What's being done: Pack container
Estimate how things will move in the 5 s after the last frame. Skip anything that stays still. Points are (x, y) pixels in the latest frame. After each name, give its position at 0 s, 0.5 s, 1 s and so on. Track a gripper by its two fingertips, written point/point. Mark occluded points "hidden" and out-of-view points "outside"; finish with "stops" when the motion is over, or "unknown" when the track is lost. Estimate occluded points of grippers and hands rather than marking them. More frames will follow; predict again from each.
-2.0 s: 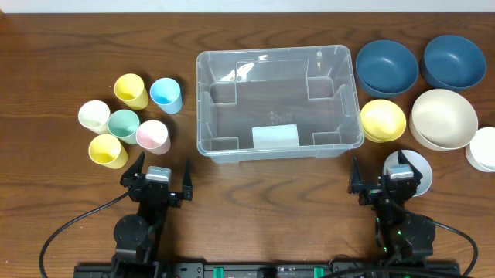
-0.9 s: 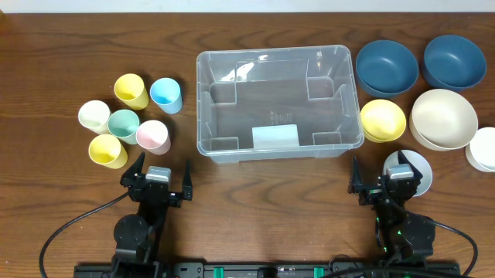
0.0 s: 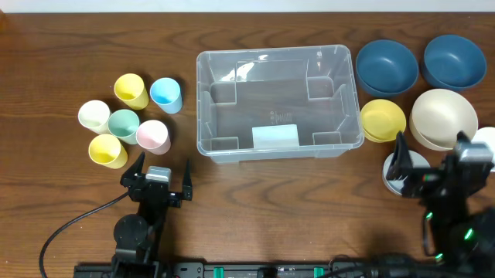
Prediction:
large cream bowl: (443, 120) (443, 120) (443, 120) (443, 120) (443, 120) (443, 120) (443, 120) (443, 120) (444, 120) (446, 116) (452, 106)
robot's right gripper: (399, 130)/(457, 131) (385, 89)/(441, 85) (428, 87)/(476, 109) (443, 93)/(476, 112) (424, 99)/(450, 109) (414, 106)/(433, 111) (402, 117)/(419, 121) (409, 114)/(417, 115) (413, 114)/(413, 114) (414, 115)/(414, 115) (429, 97)/(429, 97)

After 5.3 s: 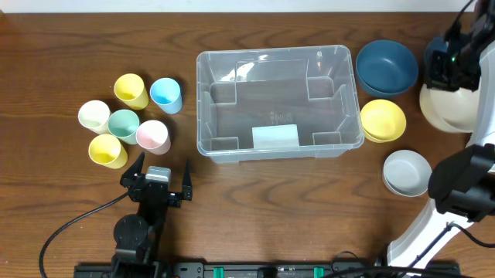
large cream bowl: (455, 100) (389, 82) (324, 65) (308, 71) (303, 84) (297, 91) stops
robot's right gripper: (428, 84)/(428, 84) (338, 53)/(338, 53) (280, 67)/(280, 67) (277, 85)/(277, 85) (275, 90)/(281, 87) (281, 100)/(291, 94) (302, 111)/(302, 111) (309, 111)/(309, 111) (342, 119)/(342, 119) (344, 128)/(344, 128) (333, 132)/(333, 132)

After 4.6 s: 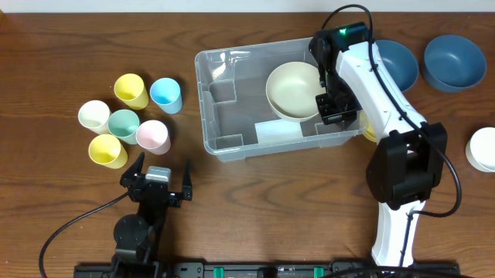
dark blue bowl: (387, 69) (387, 69) (387, 69) (387, 69) (387, 69) (387, 69) (386, 69) (385, 68) (402, 45) (369, 39) (321, 71)
small yellow bowl: (383, 120) hidden hidden (383, 120) (383, 120) (383, 120) (383, 120) (385, 133) stops
robot's right gripper: (343, 129)/(343, 129) (330, 134)/(330, 134) (331, 143)/(331, 143) (334, 91)/(348, 89) (408, 56)/(426, 60) (410, 83)/(421, 88) (405, 89)/(406, 90) (405, 87)/(405, 87) (445, 54)/(445, 54) (384, 41)/(384, 41) (338, 75)/(338, 75)

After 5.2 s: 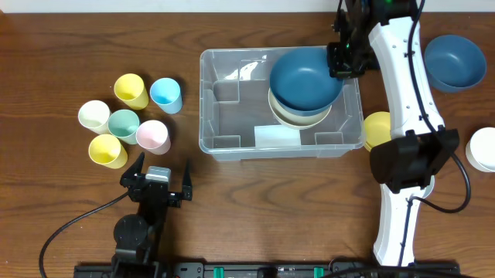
dark blue bowl: (306, 81) (303, 88) (301, 95) stops
dark blue bowl: (453, 63) (453, 63) (453, 63) (453, 63) (453, 63) (453, 63) (453, 64) (454, 66) (457, 69) (414, 60) (333, 70)
robot's right gripper: (339, 79)/(339, 79) (334, 85)/(334, 85) (324, 86)/(339, 85) (392, 36)/(415, 41) (451, 41)/(473, 49) (434, 68)/(452, 72) (428, 70)/(443, 72) (427, 78)/(431, 78) (429, 73)/(429, 73) (376, 28)/(376, 28) (289, 76)/(289, 76)

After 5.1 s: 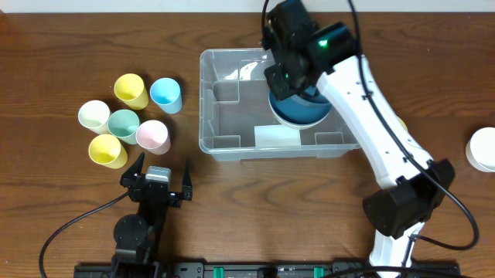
dark blue bowl: (311, 73) (303, 86) (302, 93) stops
small yellow bowl: (385, 133) (385, 133) (385, 133) (385, 133) (385, 133) (385, 133) (385, 133) (385, 133) (390, 126) (394, 119) (399, 112)
robot's right gripper: (283, 85)/(283, 85) (272, 94)/(281, 90) (269, 103)/(293, 92) (352, 77)/(385, 77) (380, 103)/(406, 113) (377, 116)/(396, 126) (375, 112)/(389, 124) (370, 110)/(382, 121) (376, 111)/(378, 113) (379, 108)/(379, 108) (382, 102)/(382, 102)

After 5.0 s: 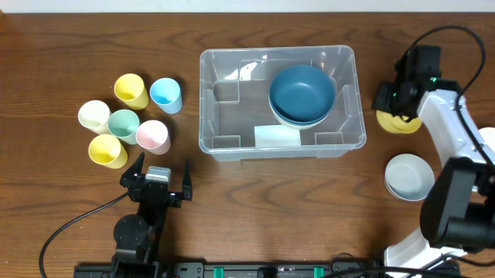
small yellow bowl: (399, 112) (393, 90) (299, 59) (277, 70) (256, 81) (239, 90) stops
robot's right gripper: (382, 102)/(382, 102) (370, 83)/(370, 83) (276, 68)/(276, 68) (229, 81)/(229, 81) (223, 90)/(223, 90) (220, 98)/(229, 91) (240, 73)/(264, 62) (386, 71)/(413, 82) (468, 121)/(489, 141) (475, 127)/(493, 141) (470, 130)/(488, 143)

